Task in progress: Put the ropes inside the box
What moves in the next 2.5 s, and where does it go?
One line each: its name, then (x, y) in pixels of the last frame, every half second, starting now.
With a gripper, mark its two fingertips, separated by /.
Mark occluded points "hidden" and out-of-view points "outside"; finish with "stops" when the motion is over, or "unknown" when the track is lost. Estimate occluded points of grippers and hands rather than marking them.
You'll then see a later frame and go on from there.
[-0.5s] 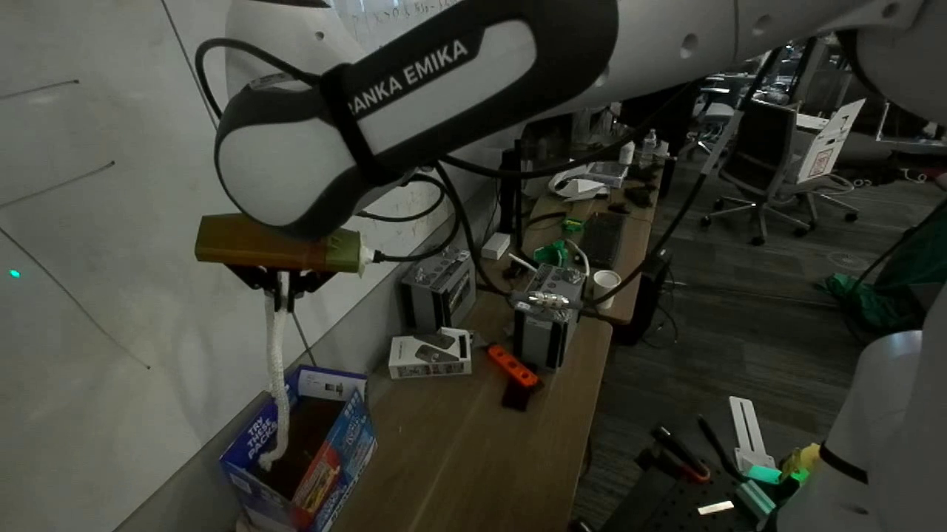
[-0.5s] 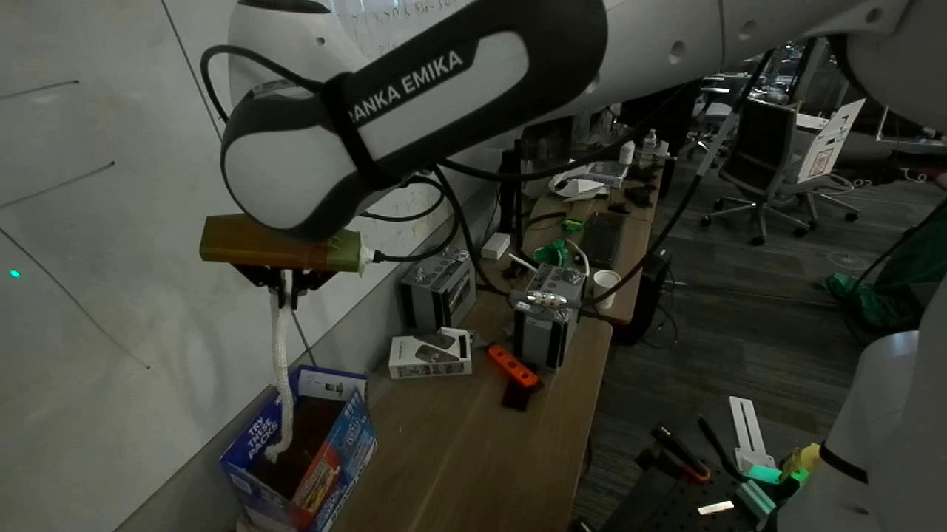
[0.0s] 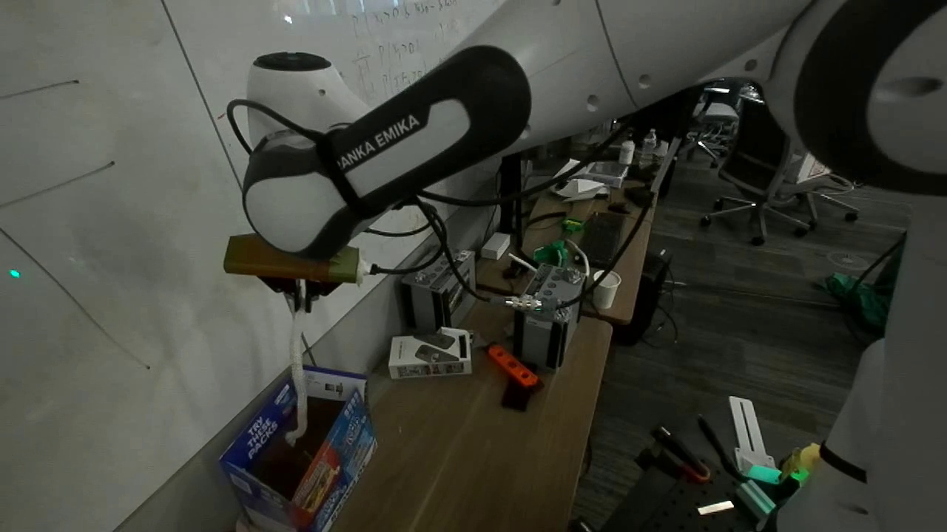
gripper: (308, 306)/(301, 305) (306, 322)/(299, 322) (317, 324)/(290, 323) (359, 315)/(303, 324) (454, 300)/(402, 329) (537, 289)/(495, 321)

